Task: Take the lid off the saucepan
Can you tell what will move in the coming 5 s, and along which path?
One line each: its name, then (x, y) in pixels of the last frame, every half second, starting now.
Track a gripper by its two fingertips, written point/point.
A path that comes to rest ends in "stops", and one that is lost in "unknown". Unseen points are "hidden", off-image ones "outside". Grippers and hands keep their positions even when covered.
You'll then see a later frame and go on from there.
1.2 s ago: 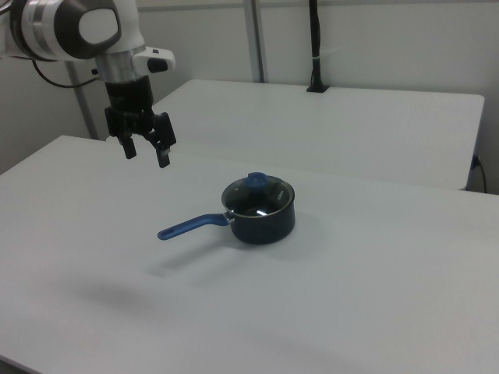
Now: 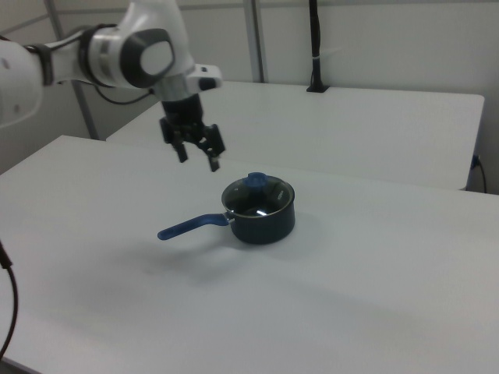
glass lid with blue knob: (258, 195) (258, 195) (258, 195) (259, 195) (262, 199) (267, 206) (273, 214) (259, 236) (243, 261) (225, 278) (207, 275)
gripper: (215, 170)/(187, 162) (252, 173)/(223, 165) (270, 184)/(243, 176) (270, 191)/(247, 184) (268, 190)/(250, 184) (268, 180)/(250, 174) (281, 199)/(259, 195) (289, 239)/(263, 238) (270, 269)/(245, 268) (234, 268)/(210, 267) (212, 265)/(189, 263)

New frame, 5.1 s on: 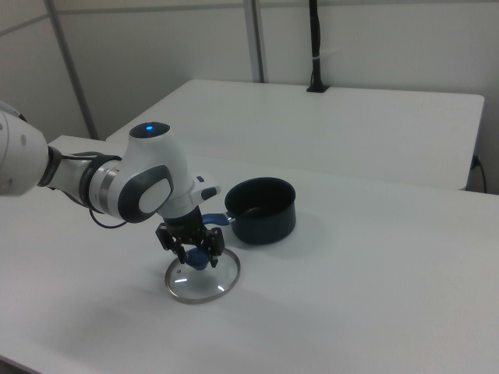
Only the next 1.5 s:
gripper: (215, 264)/(187, 262) (211, 249)/(176, 245) (186, 196)/(155, 188) (170, 159)/(141, 150)

